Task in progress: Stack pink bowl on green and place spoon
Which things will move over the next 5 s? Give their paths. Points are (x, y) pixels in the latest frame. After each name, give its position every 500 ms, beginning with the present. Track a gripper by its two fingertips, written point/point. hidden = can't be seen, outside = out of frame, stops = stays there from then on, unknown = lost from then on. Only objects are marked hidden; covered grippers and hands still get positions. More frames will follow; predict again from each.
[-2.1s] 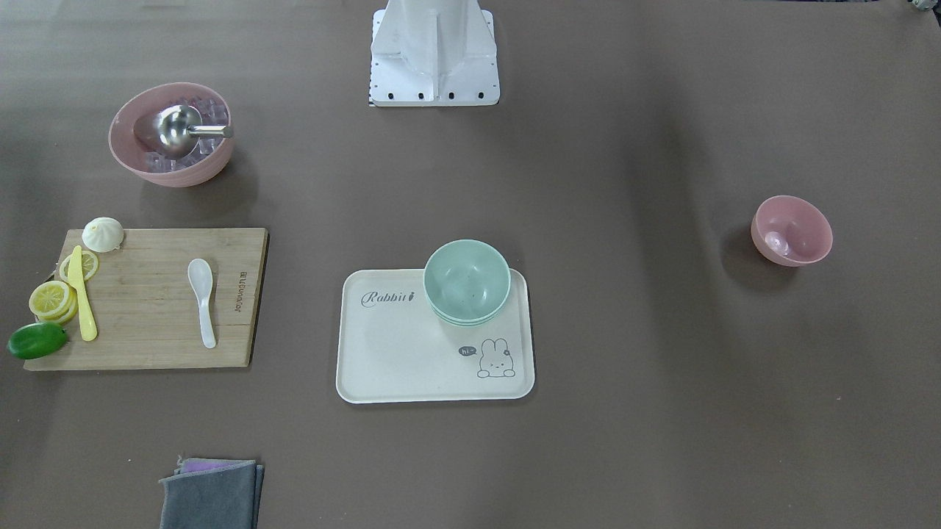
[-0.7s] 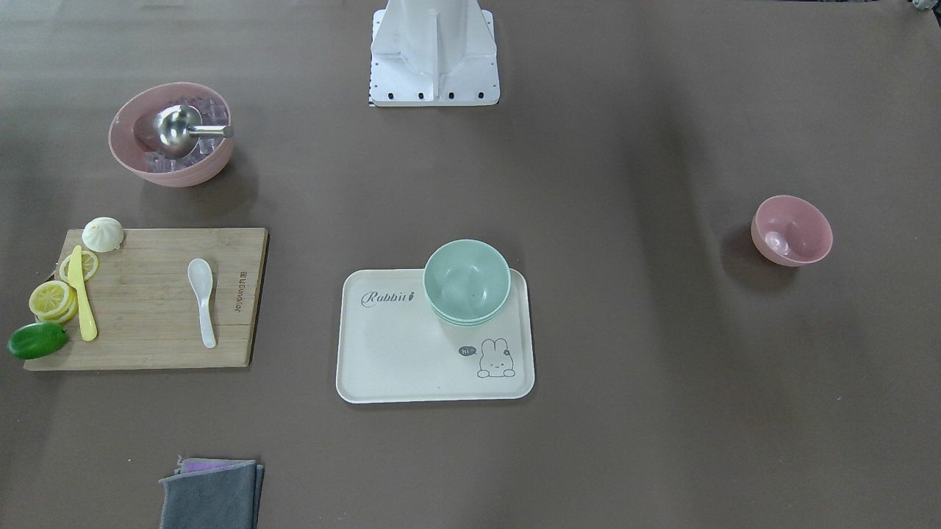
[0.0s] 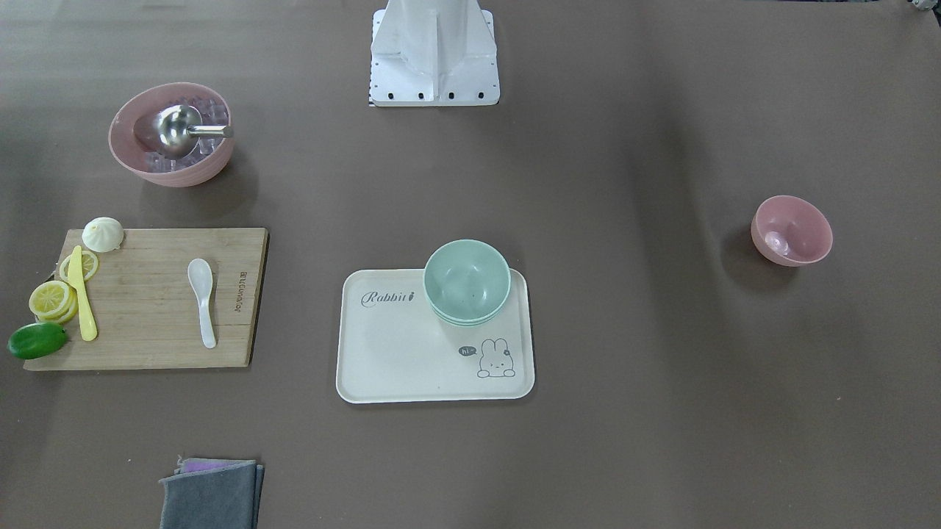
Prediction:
small pink bowl: (791, 231) (791, 231) (791, 231) (791, 231) (791, 231) (791, 231) (791, 231) (783, 227) (767, 220) (749, 217) (730, 226)
robot's left gripper: outside outside outside outside outside/(893, 255) (885, 258)/(840, 255) (856, 241)/(814, 232) (834, 232)/(818, 229) (810, 217)/(808, 217) (779, 220)/(778, 220) (759, 228)/(757, 227)
robot's right gripper: outside outside outside outside outside outside outside outside outside outside (72, 301)/(9, 317)

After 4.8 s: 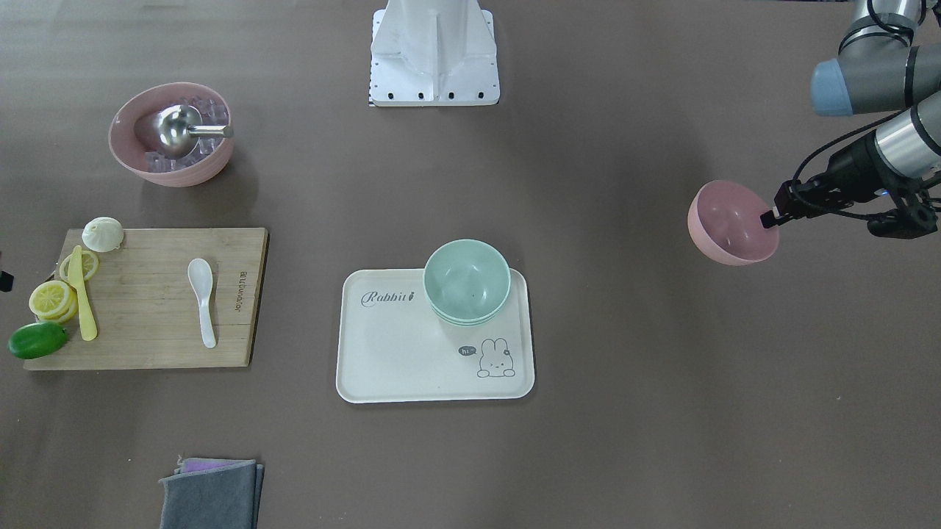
small pink bowl: (734, 223) (725, 229) (716, 235) (715, 235) (714, 235) (701, 242) (653, 251) (568, 260) (483, 269) (471, 273) (471, 275)
white spoon: (201, 298) (201, 298) (202, 298) (203, 297) (203, 297) (200, 297) (193, 297) (178, 299) (163, 301) stops
robot's left gripper: (767, 224)/(765, 224) (753, 231)/(752, 230) (749, 235)/(748, 234) (749, 235)/(747, 235) (749, 235)/(747, 235) (748, 235)/(746, 235) (688, 245)/(686, 245) (562, 246)/(560, 247) (509, 261)/(507, 261) stops
robot's right gripper: (13, 287)/outside (161, 314)/(101, 330) (238, 315)/(184, 328) (233, 318)/(194, 326) (221, 318)/(206, 322) (217, 321)/(206, 323) (205, 320)/(193, 322) (181, 325)/(169, 327) (172, 327)/(160, 328) stops

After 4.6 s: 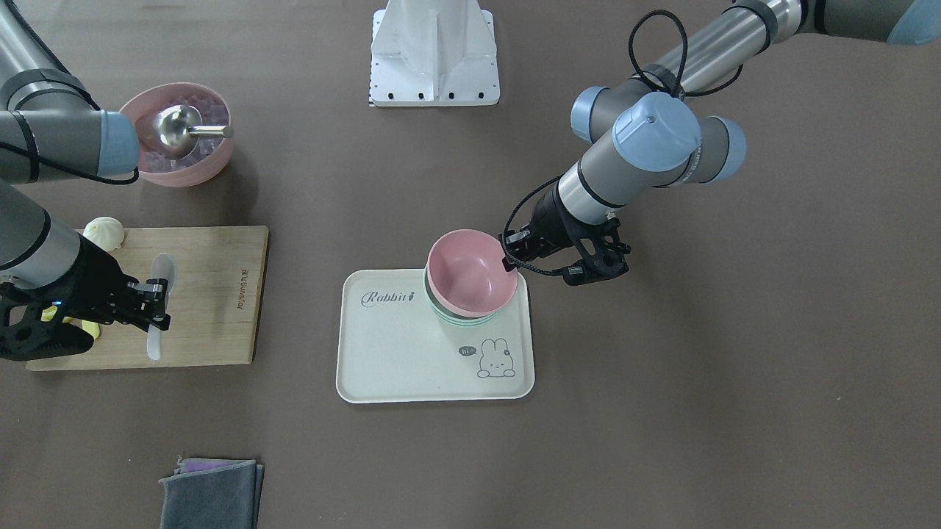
white spoon: (160, 301) (161, 302) (162, 303) (217, 298) (322, 286) (409, 278) (429, 284) (449, 291) (462, 295) stops
robot's left gripper: (510, 265)/(508, 266) (511, 264)/(509, 265) (522, 261)/(497, 264) (568, 257)/(522, 263) (758, 274)/(713, 273) (820, 270)/(774, 266) (824, 271)/(777, 268) (822, 271)/(776, 268) (823, 271)/(777, 268) (889, 274)/(839, 270) outside/(934, 237)
robot's right gripper: (171, 326)/(159, 328) (171, 327)/(159, 328) (172, 327)/(161, 329) (215, 327)/(203, 329) (344, 301)/(332, 301) (424, 309)/(413, 309) (462, 312)/(451, 312) (473, 309)/(462, 309) (488, 305)/(443, 306) (406, 302)/(344, 303) (156, 298)/(84, 306)

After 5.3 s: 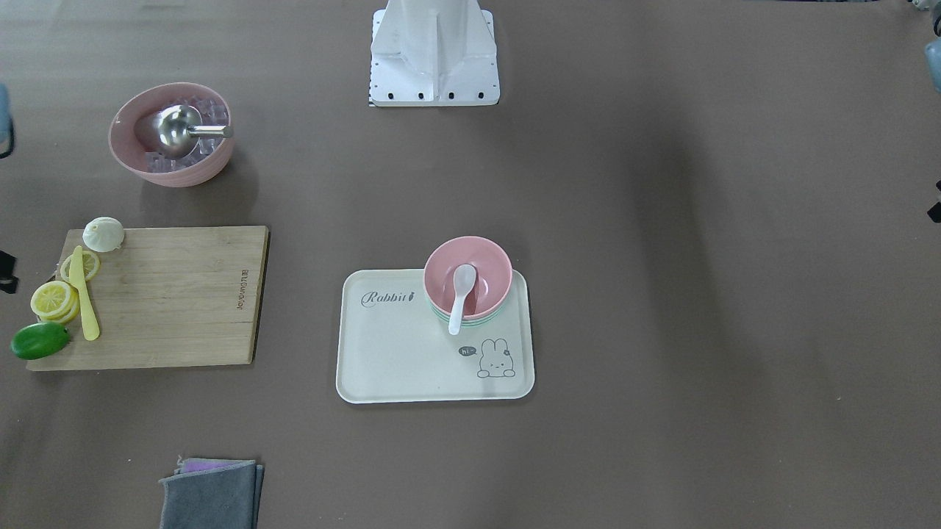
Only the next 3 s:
robot's left gripper: outside/(936, 219) outside outside stops

